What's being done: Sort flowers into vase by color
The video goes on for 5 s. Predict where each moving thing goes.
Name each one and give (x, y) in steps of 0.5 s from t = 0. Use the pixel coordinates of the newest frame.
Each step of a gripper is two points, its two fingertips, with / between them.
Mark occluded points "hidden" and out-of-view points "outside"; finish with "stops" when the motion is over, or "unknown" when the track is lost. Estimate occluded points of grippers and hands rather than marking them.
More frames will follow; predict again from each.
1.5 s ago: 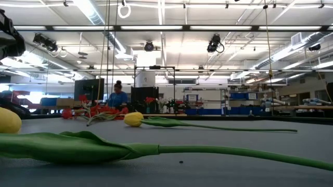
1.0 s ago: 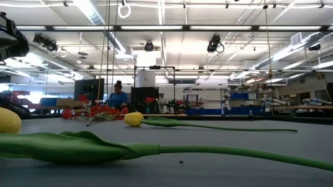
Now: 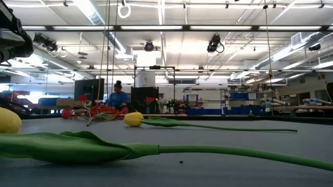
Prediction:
yellow tulip with green stem: (200, 124) (200, 124) (200, 124) (200, 124) (200, 124) (200, 124) (200, 124) (200, 124) (200, 124) (199, 124) (164, 57)
robot's left gripper: outside outside outside outside outside outside outside outside (95, 4)/outside stops
robot's right gripper: outside outside outside outside outside outside outside/(179, 4) (165, 67)/(171, 72) (189, 115)/(195, 116) (188, 126)/(190, 125) (155, 70)/(155, 71)

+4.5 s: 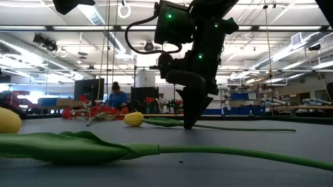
yellow tulip with green stem: (199, 124) (164, 57) hidden hidden hidden (117, 8) (117, 7) (111, 9) (56, 4) hidden hidden
robot's left gripper: (94, 5)/outside (94, 4)/outside outside outside outside outside outside outside outside outside outside
robot's right gripper: (188, 126)/(190, 125) (155, 70)/(155, 71) outside outside outside outside outside outside outside outside outside

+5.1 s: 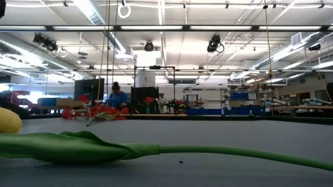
robot's left gripper: outside outside outside outside outside outside outside outside outside outside (98, 40)/(104, 32)

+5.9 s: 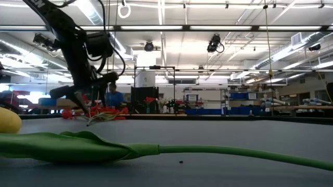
red flower sprig: (95, 112) (95, 112) (102, 103) (126, 59) hidden hidden hidden hidden hidden hidden hidden
robot's left gripper: (89, 113)/(105, 108) (84, 124)/(100, 121) (94, 123)/(95, 123) (109, 77)/(110, 77) outside outside outside stops

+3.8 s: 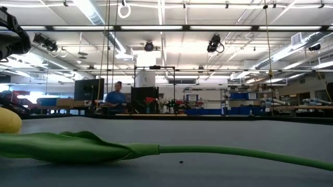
robot's right gripper: outside outside outside outside outside outside outside outside outside outside (149, 1)/(155, 20)

